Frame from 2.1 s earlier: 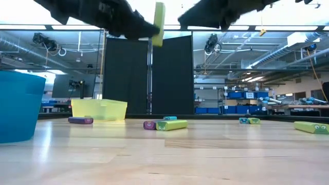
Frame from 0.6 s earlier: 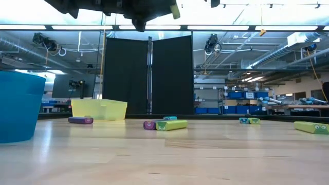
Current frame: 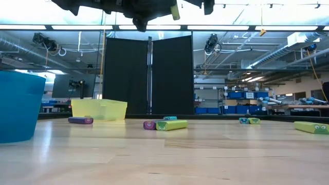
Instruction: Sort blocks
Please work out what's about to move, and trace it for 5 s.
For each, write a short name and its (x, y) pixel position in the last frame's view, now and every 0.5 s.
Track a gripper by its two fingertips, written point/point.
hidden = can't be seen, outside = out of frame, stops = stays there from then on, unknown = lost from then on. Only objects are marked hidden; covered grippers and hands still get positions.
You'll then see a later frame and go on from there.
green block: (173, 3) (179, 4) (193, 2) hidden hidden hidden hidden hidden hidden hidden hidden
robot's left gripper: (175, 8)/(174, 3) (181, 7)/(181, 2) (180, 7)/outside (156, 3)/outside outside outside outside outside outside (124, 12)/(120, 6) (130, 17)/(127, 12)
robot's right gripper: outside outside outside outside outside outside outside outside outside (246, 85)/(246, 85) (243, 112)/(243, 112)

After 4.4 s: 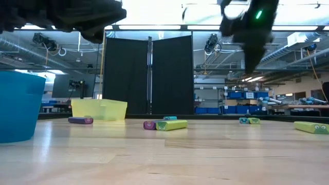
teal block: (244, 121) (244, 121) (244, 121) (242, 121) (235, 122) (231, 117) (212, 94) (193, 72) (183, 56) (181, 53) (180, 51)
robot's left gripper: (124, 10)/(119, 4) (129, 16)/(126, 11) (131, 18)/(128, 13) (131, 19)/(128, 15) (131, 20)/(129, 15) (131, 20)/(129, 16) (145, 45)/(145, 43) (152, 59)/(152, 54) (165, 55)/(167, 38) (167, 55)/(170, 38) (178, 56)/(181, 37)
robot's right gripper: (250, 75)/(250, 75) (243, 109)/(243, 109) (243, 116)/(244, 116) (240, 119)/(240, 119) (225, 107)/(227, 107) (239, 123)/(246, 120) (235, 119)/(236, 118) (202, 73)/(203, 71) (195, 63)/(195, 61) (191, 59)/(192, 57) (189, 57)/(189, 55)

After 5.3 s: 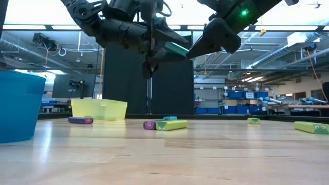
teal block: (180, 51) (180, 53) (179, 58) (143, 56) (112, 84) (106, 101) hidden hidden hidden hidden hidden
robot's left gripper: (184, 57)/(186, 42) (183, 57)/(185, 45) (181, 60)/(181, 56) (144, 56)/(145, 55) (111, 84)/(112, 84) (104, 101)/(106, 102) (105, 94)/(109, 94) (114, 76)/(115, 74) (119, 62)/(116, 57) (111, 67)/(107, 61) (128, 76)/(127, 72)
robot's right gripper: (189, 57)/(190, 55) (190, 58)/(190, 56) (189, 58)/(190, 56) (201, 36)/(203, 33) (199, 42)/(201, 40) (197, 46)/(199, 44) (197, 46)/(199, 44) (198, 52)/(200, 52) (229, 77)/(231, 76) (230, 88)/(231, 88) (279, 104)/(284, 106)

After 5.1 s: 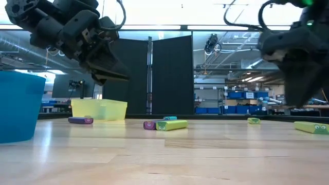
green block: (312, 127) (312, 127) (316, 127) (311, 56) hidden hidden hidden hidden hidden hidden hidden
robot's left gripper: (129, 77)/(128, 74) (130, 76)/(130, 72) (130, 76)/(130, 73) (131, 81)/(131, 78) (129, 83)/(130, 82) (127, 86)/(127, 85) (127, 88)/(128, 86) (128, 102)/(128, 101) (157, 102)/(159, 101) (153, 118)/(159, 122) (151, 123)/(155, 128)
robot's right gripper: (290, 106)/(299, 108) (300, 123)/(320, 125) (309, 130)/(316, 130) (290, 72)/(296, 76) outside outside outside outside (290, 50)/(290, 50) (267, 68)/(267, 68) (265, 70)/(265, 70)

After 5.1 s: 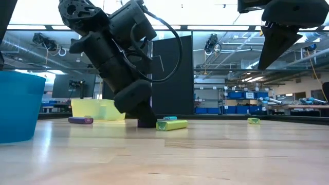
purple block: (151, 123) (142, 123) (138, 124) (140, 124) (142, 123) (137, 117) (100, 86) (63, 56) hidden hidden hidden
robot's left gripper: (151, 124)/(154, 129) (139, 107)/(138, 109) (102, 49)/(101, 49) (128, 89)/(125, 89) (139, 107)/(132, 108) (143, 128)/(137, 130) (137, 127)/(134, 129) (87, 60)/(74, 58) outside outside outside
robot's right gripper: (264, 70)/(264, 70) (261, 69)/(261, 69) (255, 68)/(255, 68) (241, 71)/(241, 71) (235, 77)/(235, 76) (233, 76)/(233, 76) (233, 76)/(233, 76) (233, 76)/(233, 76) (231, 75)/(231, 75) stops

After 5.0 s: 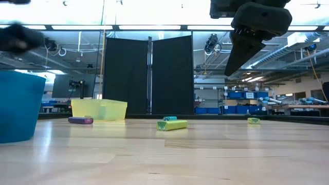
teal block: (170, 119) (170, 119) (170, 119) (170, 119) (170, 119) (171, 117) (173, 117) (186, 117) (197, 117) hidden hidden
robot's left gripper: outside (92, 60)/(91, 60) (153, 71)/(153, 71) (164, 96)/(166, 95) (162, 107)/(171, 107) (161, 116)/(171, 116) (158, 116)/(166, 118) (160, 117)/(163, 119) (159, 118)/(159, 118) (158, 113)/(158, 113) (174, 100)/(174, 100)
robot's right gripper: (229, 75)/(229, 75) (210, 85)/(210, 85) (216, 88)/(216, 88) (215, 78)/(215, 78) (215, 78)/(215, 78) (214, 78)/(214, 78) (214, 78)/(214, 78) (214, 78)/(214, 78) (214, 78)/(214, 79) (216, 80)/(216, 80) (248, 75)/(247, 75)

